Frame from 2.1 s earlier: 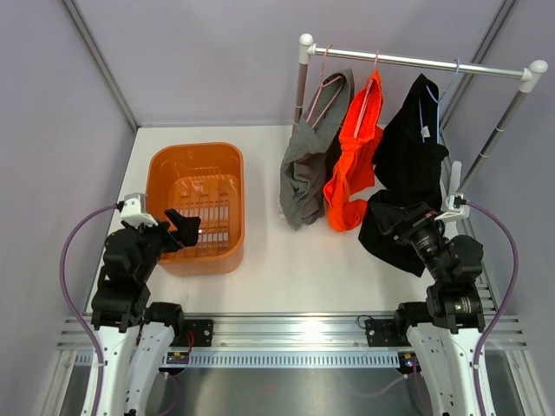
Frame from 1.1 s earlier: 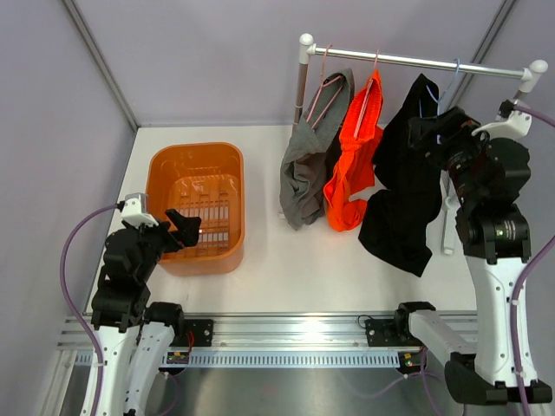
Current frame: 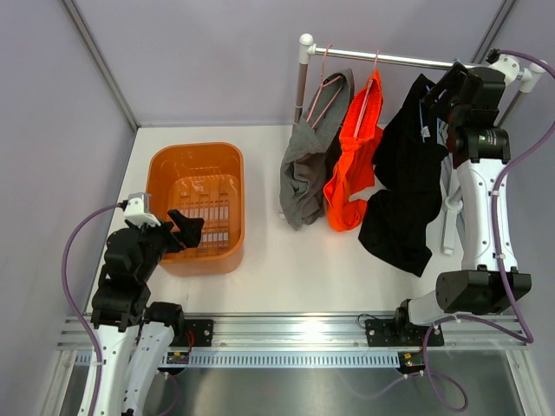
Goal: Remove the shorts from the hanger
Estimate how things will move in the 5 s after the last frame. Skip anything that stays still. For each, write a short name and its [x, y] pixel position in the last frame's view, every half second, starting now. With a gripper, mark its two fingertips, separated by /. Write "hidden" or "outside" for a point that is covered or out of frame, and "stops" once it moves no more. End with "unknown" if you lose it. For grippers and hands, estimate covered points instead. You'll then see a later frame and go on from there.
black shorts: [405, 177] [405, 177] [404, 176] [398, 173] [398, 173] [394, 194] [378, 240] [356, 267] [345, 273] stops
blue wire hanger: [433, 121] [432, 121] [431, 120] [425, 118] [425, 120] [421, 145] [394, 197] [346, 232] [313, 237] stops
robot's left gripper: [173, 222]/[202, 218] [173, 222]/[202, 218] [173, 222]/[202, 219] [174, 222]/[203, 219] [175, 222]/[203, 219] [176, 222]/[204, 219] [193, 218]/[219, 219] [213, 203]/[237, 209] [251, 224]/[274, 235] [263, 223]/[287, 233] [266, 220]/[282, 225]
robot's right gripper: [432, 91]/[455, 106] [429, 95]/[446, 105] [432, 96]/[439, 100] [435, 96]/[437, 97] [438, 99]/[439, 100] [436, 125]/[437, 126] [398, 189]/[399, 189] [339, 226]/[340, 225] [304, 223]/[305, 222] stops

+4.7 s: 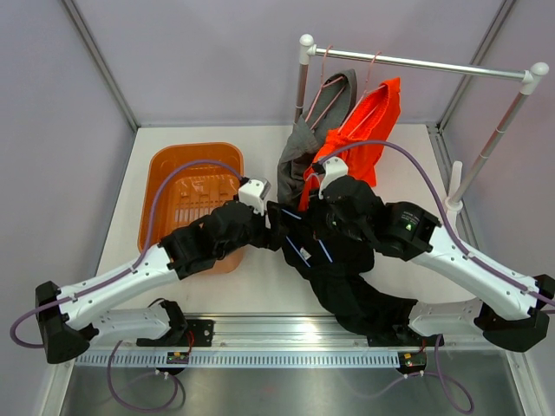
black shorts: [343, 271] [345, 271] [347, 269] [346, 267] [345, 266] [351, 281] [345, 291] [235, 205] [152, 154] [199, 185] [213, 209]
blue wire hanger: [311, 234] [317, 235] [322, 230] [334, 227] [336, 226] [344, 214] [369, 184] [385, 179] [393, 186] [401, 190] [409, 185]
orange shorts: [353, 147] [352, 149] [351, 150] [351, 150] [351, 150] [352, 149] [351, 151] [349, 158] [349, 163] stops
robot's left gripper: [265, 221]/[288, 229] [275, 219]/[278, 219] [282, 207]/[282, 207] [274, 186]/[274, 186] [277, 193]/[278, 193] [301, 218]/[301, 218] [323, 255]/[323, 255] [201, 96]/[201, 96] [89, 88]/[89, 88] [191, 97]/[191, 97] [179, 168]/[179, 168]
robot's right gripper: [302, 221]/[304, 221] [310, 222]/[311, 221] [318, 227]/[319, 226] [327, 228]/[329, 228] [335, 225]/[336, 224] [348, 207]/[350, 207] [360, 164]/[362, 164] [406, 156]/[407, 156] [399, 168]/[401, 168] [405, 172]/[407, 172] [422, 158]/[423, 158]

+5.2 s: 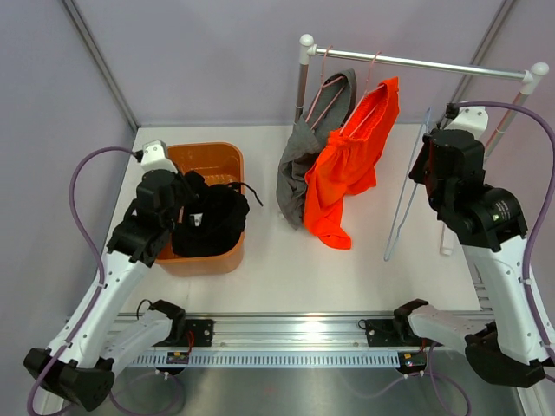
blue wire hanger: [411, 182] [404, 176] [403, 172] [393, 160] [400, 146] [409, 122] [411, 117] [410, 119] [412, 127] [428, 128] [420, 126]
robot's left gripper: [187, 179]/[187, 179] [195, 215]/[202, 210] [196, 215]/[215, 199] [189, 194]/[210, 183] [190, 195]/[212, 187] stops
robot's right gripper: [423, 156]/[425, 156] [417, 150]/[419, 150] [416, 145]/[418, 145] [398, 134]/[399, 135] [407, 129]/[409, 129] [421, 98]/[422, 98] [420, 90]/[421, 90] [417, 96]/[418, 97] [420, 105]/[422, 105] [424, 105]/[444, 112] [405, 97]/[429, 104]

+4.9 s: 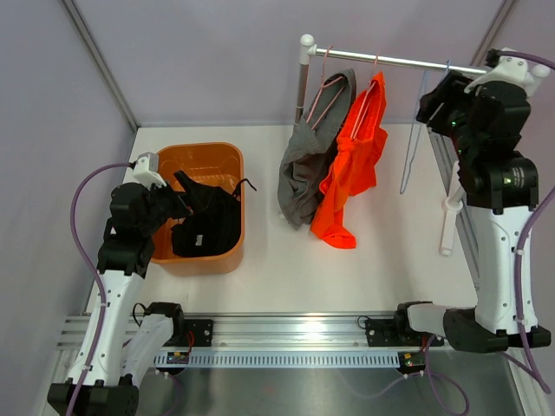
orange shorts: [350, 165] [350, 165] [350, 165] [350, 165] [351, 165] [351, 165] [352, 164] [352, 163] [355, 161] [366, 194] [380, 234]
pink wire hanger: [361, 117] [361, 117] [361, 117] [361, 117] [363, 119] [365, 124] [367, 121] [366, 118] [370, 115] [386, 143] [401, 193]
robot's left gripper: [189, 193]/[213, 188] [188, 193]/[213, 188] [188, 193]/[213, 188] [189, 193]/[213, 188] [189, 193]/[214, 188] [189, 193]/[214, 188] [189, 193]/[214, 188] [188, 193]/[214, 189] [189, 193]/[214, 189] [209, 191]/[236, 194] [291, 175]/[324, 192]
robot's right gripper: [423, 98]/[447, 106] [360, 99]/[381, 103] [357, 86]/[376, 90] [362, 87]/[374, 89] [365, 87]/[375, 90] [365, 97]/[372, 99] [369, 92]/[377, 93] [374, 89]/[375, 89] [377, 84]/[377, 84] [390, 108]/[391, 108] [408, 157]/[409, 157]

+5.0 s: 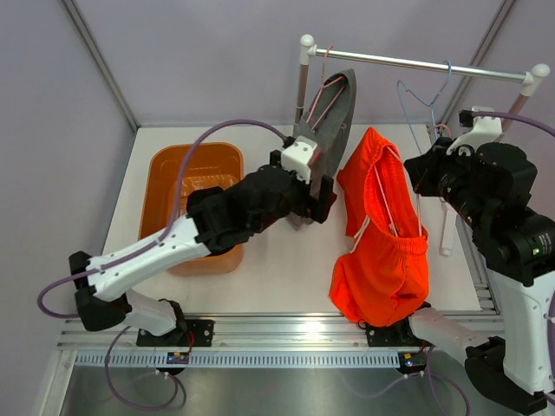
orange shorts: [381, 237] [378, 250] [377, 254] [378, 252] [379, 248] [380, 256] [379, 298] [304, 235] [147, 163] [175, 182] [188, 198]
pink wire hanger: [402, 197] [391, 206] [386, 209] [387, 208] [388, 209] [394, 206] [402, 202] [395, 185] [396, 183] [396, 187] [395, 190]
robot's left gripper: [301, 177]/[334, 194] [331, 171]/[364, 188] [338, 176]/[366, 190] [349, 173]/[349, 174] [328, 147]/[328, 147] [330, 157]/[330, 157] [365, 246]/[365, 246] [272, 135]/[272, 135] [83, 69]/[83, 69] [177, 82]/[178, 82] [171, 128]/[171, 128]
robot's right gripper: [408, 161]/[408, 161] [391, 176]/[392, 176] [384, 177]/[384, 177] [386, 177]/[387, 177] [388, 183]/[389, 183] [398, 183]/[399, 183] [413, 163]/[414, 163] [406, 147]/[407, 147] [407, 145]/[408, 145] [407, 149]/[408, 149] [406, 153]/[406, 154]

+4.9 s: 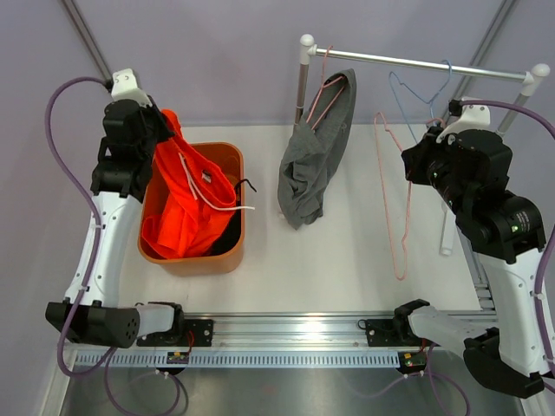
orange shorts: [187, 196] [194, 216] stops
pink wire hanger: [395, 190] [393, 193] [389, 182] [389, 145] [398, 124] [391, 124] [400, 122] [404, 116] [398, 121] [407, 117] [402, 120]
robot's left gripper: [164, 116]/[164, 116] [205, 199]/[205, 199] [197, 193]/[219, 177] [179, 159]/[207, 150] [183, 173]/[212, 168] [185, 175]/[213, 171] stops
robot's right gripper: [406, 153]/[407, 153] [402, 156]/[403, 156] [395, 148]/[395, 148] [393, 109]/[393, 110] [406, 84]/[407, 84] [397, 92]/[398, 92] [395, 99]/[405, 102] [409, 102]/[427, 108] [340, 95]/[357, 98] [317, 86]/[335, 89] [312, 83]/[332, 87]

